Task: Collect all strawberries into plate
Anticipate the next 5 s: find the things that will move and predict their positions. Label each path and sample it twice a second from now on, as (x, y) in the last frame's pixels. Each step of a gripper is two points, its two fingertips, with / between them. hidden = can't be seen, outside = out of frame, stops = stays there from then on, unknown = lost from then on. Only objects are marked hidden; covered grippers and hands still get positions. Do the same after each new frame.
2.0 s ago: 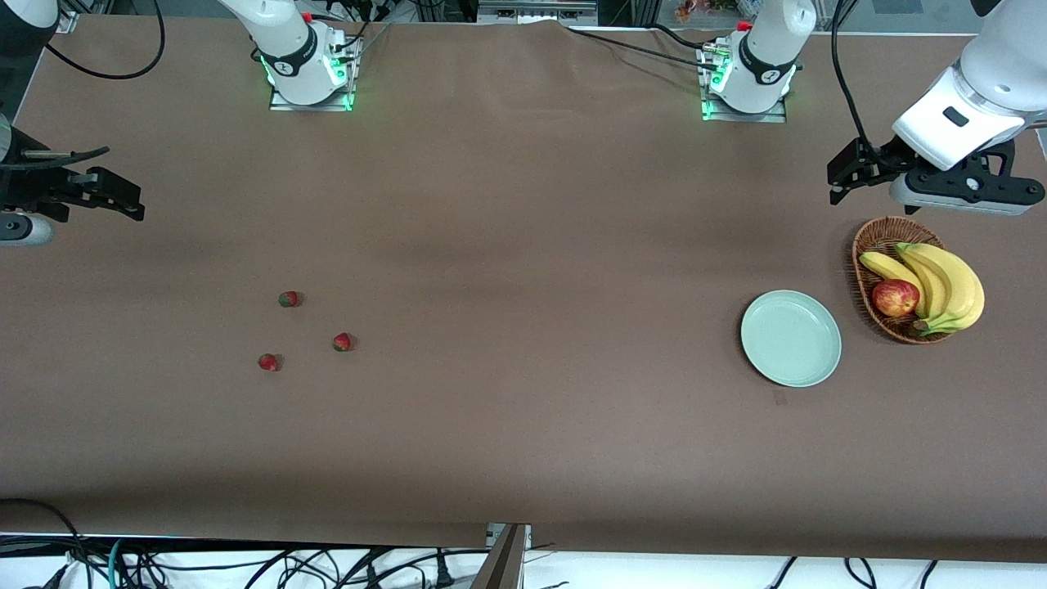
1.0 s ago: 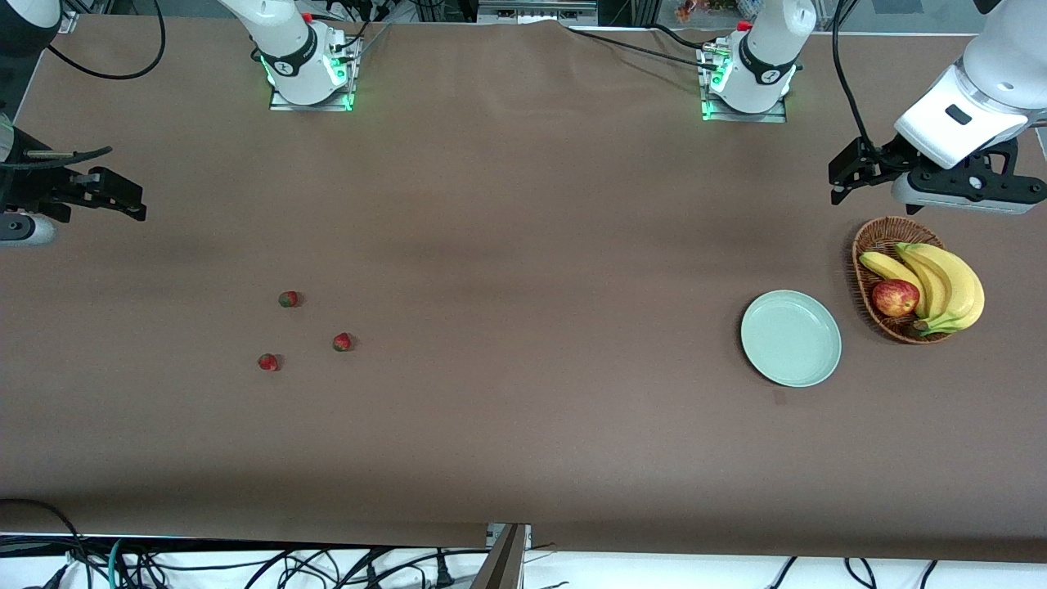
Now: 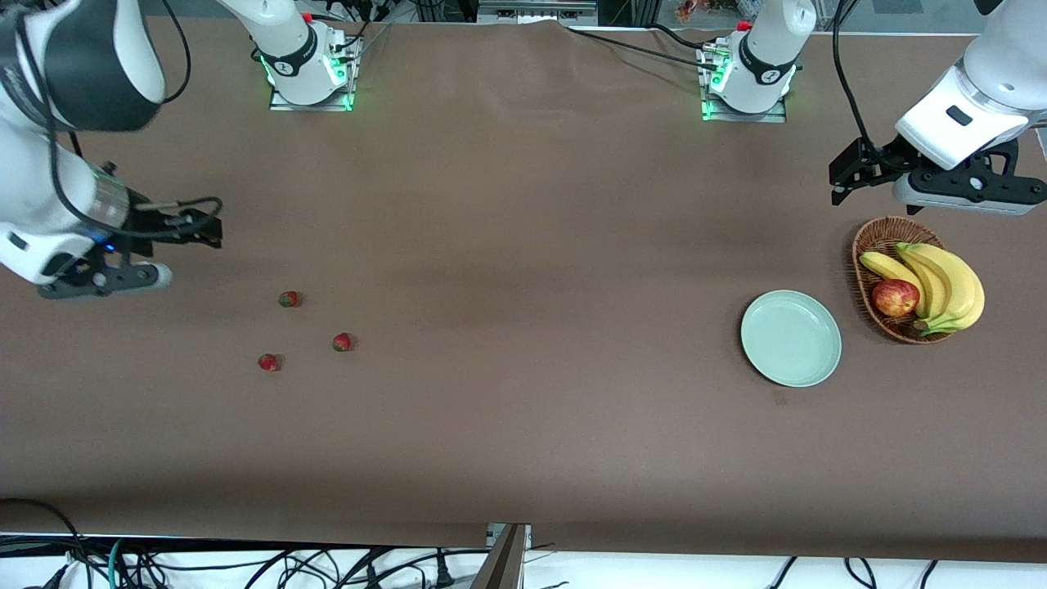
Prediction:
red strawberry: (342, 342) (342, 342) (342, 342) (342, 342) (342, 342) (342, 342) (342, 342) hidden (489, 329) hidden (631, 268)
robot's right gripper: (153, 251)/(216, 243) (248, 307)/(302, 299) (293, 327)/(340, 323) (311, 340)/(354, 337) (320, 342)/(362, 339) (328, 341)/(360, 338) (338, 341)/(352, 340) (373, 349)/(388, 348) (479, 327)/(494, 329) (587, 296)/(602, 297) (626, 270)/(640, 268)

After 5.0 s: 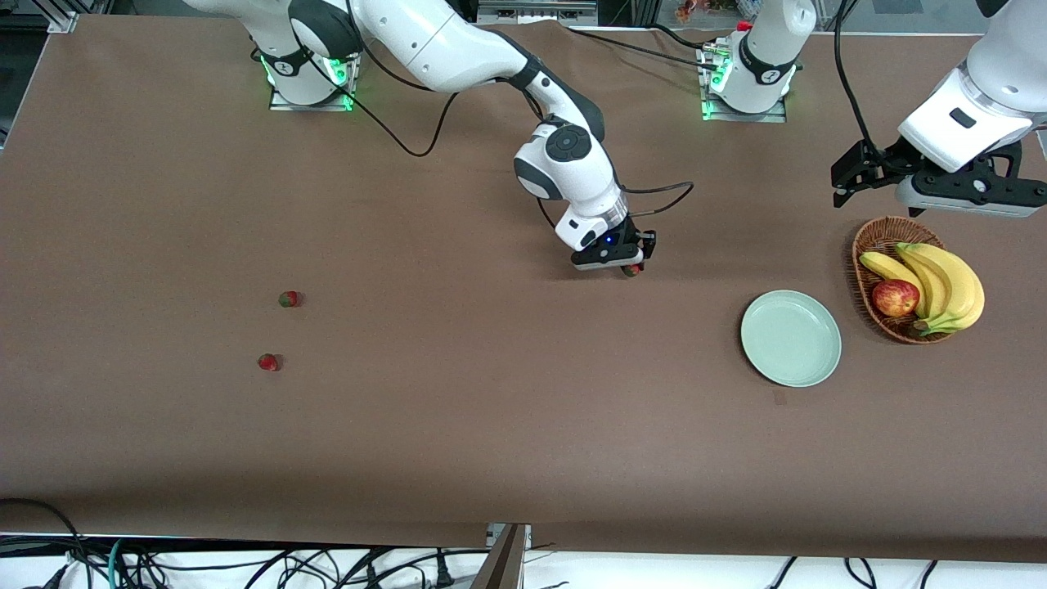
red strawberry: (631, 268) (642, 263) (653, 258) (658, 255) (658, 255) (658, 255) hidden hidden hidden hidden hidden
robot's left gripper: (838, 201)/(906, 209) (838, 201)/(906, 209) (838, 201)/(907, 209) (837, 202)/(906, 210) (796, 206)/(858, 217) (702, 227)/(755, 238) (648, 244)/(691, 254) (634, 249)/(673, 263) (640, 251)/(665, 260) (659, 245)/(672, 249) (727, 274)/(741, 282)
robot's right gripper: (627, 269)/(641, 267) (628, 266)/(645, 264) (604, 288)/(647, 285) (517, 329)/(565, 327) (394, 366)/(442, 364) (284, 376)/(330, 369) (250, 365)/(295, 356) (242, 363)/(285, 353) (242, 367)/(285, 357) (261, 364)/(276, 360) (261, 365)/(276, 362)

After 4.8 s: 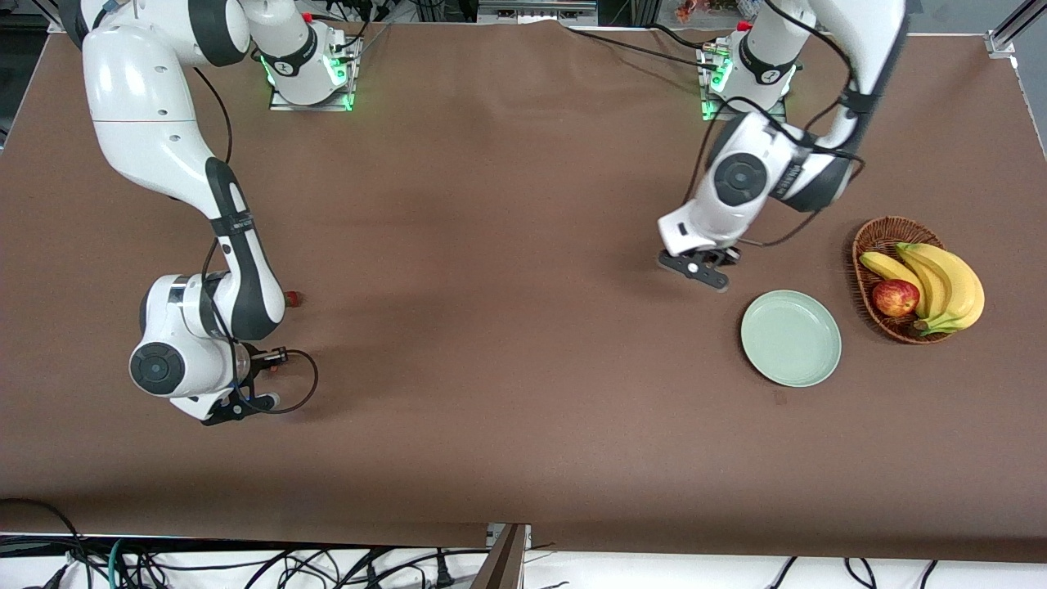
robot's left gripper: (688, 254)/(702, 261) (763, 292)/(774, 303) (779, 327)/(789, 339) (777, 318)/(802, 351) (767, 283)/(803, 319) (730, 273)/(777, 293) (736, 286)/(782, 302) (721, 280)/(766, 295) (646, 236)/(690, 249) (613, 209)/(652, 218) (619, 211)/(658, 218)
robot's right gripper: (261, 364)/(276, 360) (275, 371)/(290, 367) (366, 365)/(381, 364) (491, 336)/(506, 338) (592, 296)/(607, 297) (625, 274)/(639, 274) (613, 275)/(653, 273) (564, 309)/(610, 310) (450, 339)/(499, 337) (330, 354)/(379, 350) (260, 345)/(307, 337)

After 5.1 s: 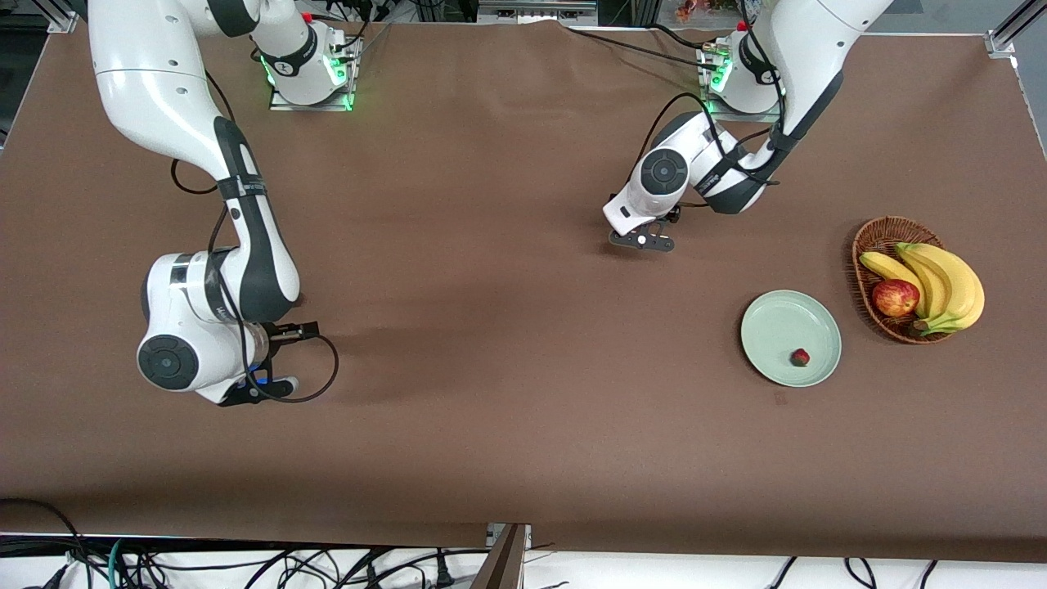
robot's left gripper: (621, 212)/(658, 218) (624, 214)/(640, 216) (643, 225)/(647, 226) (608, 225)/(640, 228) (610, 233)/(637, 234) (620, 235)/(634, 236) (659, 260)/(675, 262) (734, 304)/(750, 310) (752, 341)/(768, 347) (744, 343)/(789, 360) (728, 338)/(775, 352)
robot's right gripper: (262, 338)/(308, 330) (270, 312)/(313, 305) (269, 303)/(311, 295) (274, 300)/(305, 294) (283, 298)/(297, 295) (282, 301)/(297, 298) (298, 320)/(312, 317) (385, 339)/(399, 339) (502, 340)/(516, 342) (593, 307)/(607, 307) (628, 280)/(642, 280)

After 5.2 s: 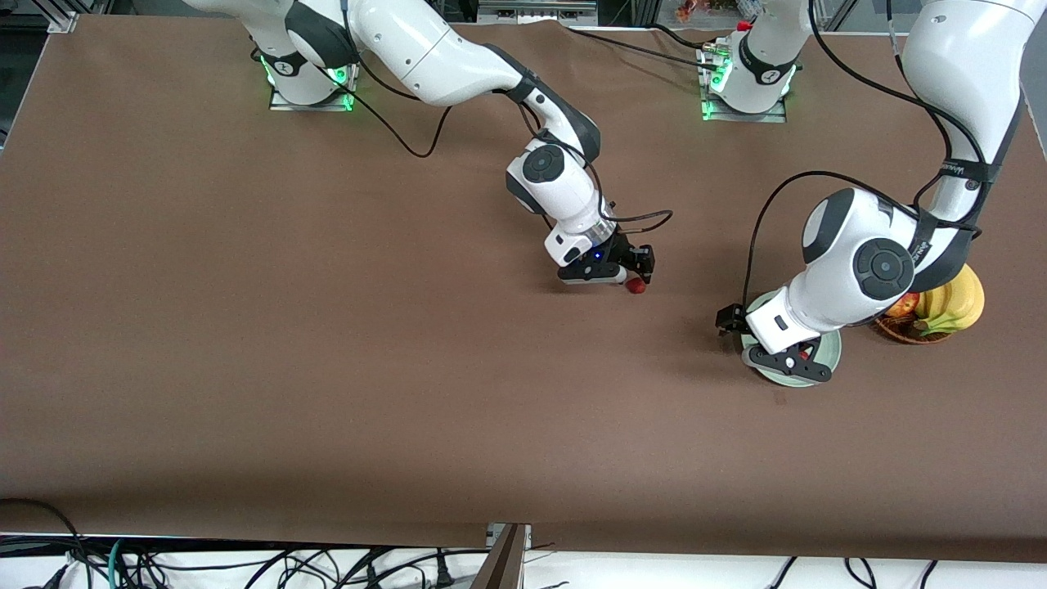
red strawberry: (636, 285) hidden hidden hidden hidden hidden hidden hidden (762, 329) stops
robot's left gripper: (723, 331)/(770, 345) (715, 325)/(761, 335) (682, 296)/(727, 297) (667, 250)/(708, 253) (647, 236)/(685, 235) (655, 240)/(668, 240) (692, 255)/(707, 255) (771, 300)/(787, 304) (758, 316)/(799, 329) (775, 326)/(831, 343) (794, 302)/(860, 317)
robot's right gripper: (624, 281)/(646, 280) (618, 282)/(658, 281) (575, 304)/(620, 307) (449, 328)/(499, 328) (289, 334)/(343, 329) (163, 296)/(227, 293) (111, 252)/(176, 253) (75, 208)/(151, 207) stops

